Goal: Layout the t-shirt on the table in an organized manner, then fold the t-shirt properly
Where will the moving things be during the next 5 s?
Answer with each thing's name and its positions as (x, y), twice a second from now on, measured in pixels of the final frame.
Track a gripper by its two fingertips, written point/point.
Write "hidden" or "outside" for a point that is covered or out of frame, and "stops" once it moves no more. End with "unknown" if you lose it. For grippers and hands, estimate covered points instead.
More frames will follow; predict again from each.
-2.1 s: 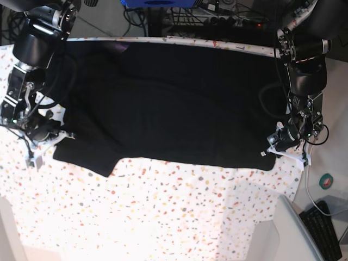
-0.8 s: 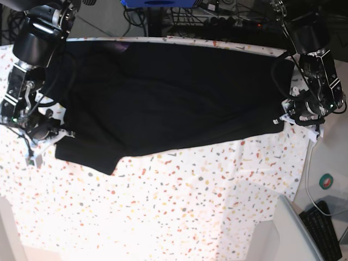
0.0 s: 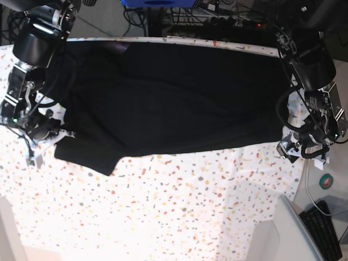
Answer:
black t-shirt: (164, 98) (164, 98) (164, 98) (164, 98) (164, 101) (167, 106) (164, 109) (162, 109) (161, 109) (161, 103) (162, 96)
robot's left gripper: (295, 140)/(281, 153) (282, 141)/(267, 151) (293, 139)/(278, 149) (291, 134)/(276, 145) (278, 141)/(278, 141) (279, 166)/(279, 166) (282, 175)/(282, 175) (282, 169)/(281, 169) (292, 155)/(291, 156) (293, 141)/(292, 141) (289, 132)/(289, 133)
robot's right gripper: (58, 144)/(58, 144) (58, 144)/(58, 144) (58, 143)/(58, 143) (58, 144)/(58, 144) (58, 143)/(58, 143) (51, 151)/(51, 151) (60, 165)/(60, 165) (64, 175)/(64, 175) (65, 182)/(65, 182) (73, 168)/(72, 168) (52, 145)/(52, 145)

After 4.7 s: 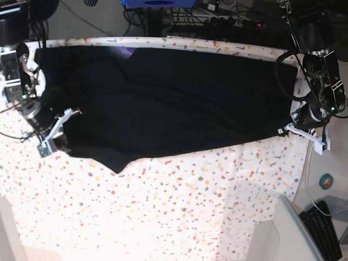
black t-shirt: (160, 101) (163, 93) (162, 90) (162, 88) stops
robot's left gripper: (294, 132)/(293, 132) (296, 131)/(296, 131) (295, 121)/(295, 121) (296, 117)/(295, 117) (293, 109)/(292, 109) (290, 110)/(289, 110) (319, 113)/(307, 118) (274, 103)/(274, 103) (282, 107)/(281, 107) (318, 109)/(303, 114) (302, 97)/(278, 98)
robot's right gripper: (69, 155)/(69, 155) (54, 134)/(53, 134) (55, 113)/(55, 113) (58, 102)/(57, 102) (58, 94)/(58, 94) (62, 86)/(61, 86) (52, 97)/(37, 98) (53, 118)/(52, 118) (36, 118)/(35, 118) (41, 119)/(41, 119) (57, 112)/(56, 112)

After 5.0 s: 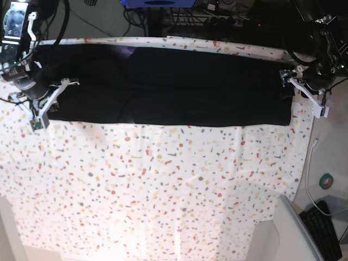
black t-shirt: (163, 86) (163, 86) (167, 86) (182, 86) (170, 88) (159, 88) stops
robot's left gripper: (302, 97)/(278, 98) (294, 100)/(273, 104) (280, 101)/(274, 102) (306, 106)/(305, 107) (246, 105)/(244, 105) (211, 106)/(209, 106) (203, 105)/(201, 104) (204, 102)/(202, 102) (199, 100)/(197, 99) (201, 95)/(190, 92) (182, 101)/(159, 91)

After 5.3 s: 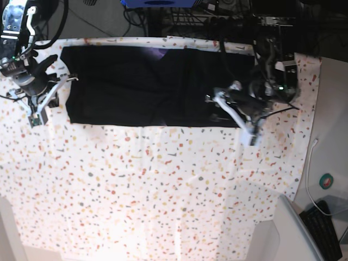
black t-shirt: (158, 88) (158, 88) (158, 88) (158, 88) (158, 88) (159, 90) (159, 92) (174, 92) (175, 91) (177, 90) (171, 92)
robot's left gripper: (226, 118)/(209, 116) (309, 90)/(309, 90) (286, 88)/(286, 88) (264, 95)/(264, 95) (257, 98)/(257, 98) (256, 97)/(256, 97) (239, 97)/(239, 97) (238, 98)/(238, 98) (238, 97)/(238, 97) (219, 98)/(219, 98) (208, 99)/(208, 99)
robot's right gripper: (56, 109)/(55, 109) (90, 98)/(65, 100) (84, 101)/(61, 98) (95, 93)/(72, 93) (94, 92)/(82, 91) (84, 102)/(83, 102) (93, 111)/(90, 110) (147, 95)/(144, 95) (185, 103)/(183, 104) (181, 99)/(178, 100) (167, 109)/(165, 110)

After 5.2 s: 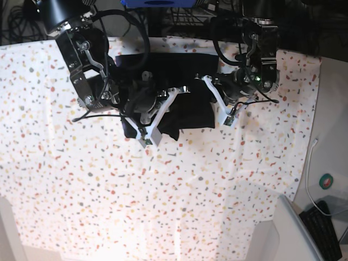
robot's left gripper: (209, 98)/(209, 98) (211, 97)/(211, 97) (246, 94)/(246, 94) (314, 54)/(314, 54) (311, 54)/(310, 54) (311, 54)/(311, 54) (311, 54)/(311, 54) (315, 50)/(315, 50) (314, 54)/(314, 54) stops
robot's right gripper: (174, 108)/(171, 108) (183, 105)/(181, 105) (183, 105)/(180, 105) (182, 102)/(179, 102) (182, 103)/(180, 103) (197, 100)/(179, 100) (230, 80)/(213, 87) (181, 114)/(181, 114) (145, 108)/(145, 108) (193, 109)/(193, 109) (213, 111)/(212, 111)

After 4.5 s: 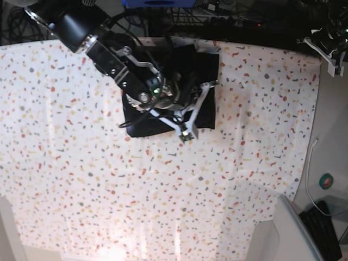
robot's left gripper: (314, 53)/(313, 53) (314, 53)/(314, 53) (313, 53)/(313, 53) (311, 53)/(311, 53) (287, 64)/(287, 64) (321, 63)/(321, 63) (276, 82)/(255, 77) (213, 95)/(186, 88) (230, 101)/(201, 88) (217, 122)/(189, 118) (203, 128)/(188, 126)
robot's right gripper: (193, 109)/(193, 109) (213, 111)/(212, 111) (190, 111)/(190, 112) (208, 117)/(208, 117) (157, 82)/(156, 82) (191, 73)/(191, 73) (168, 104)/(168, 104) (118, 103)/(117, 103) (116, 102)/(116, 102) (118, 101)/(117, 101) (113, 96)/(113, 96)

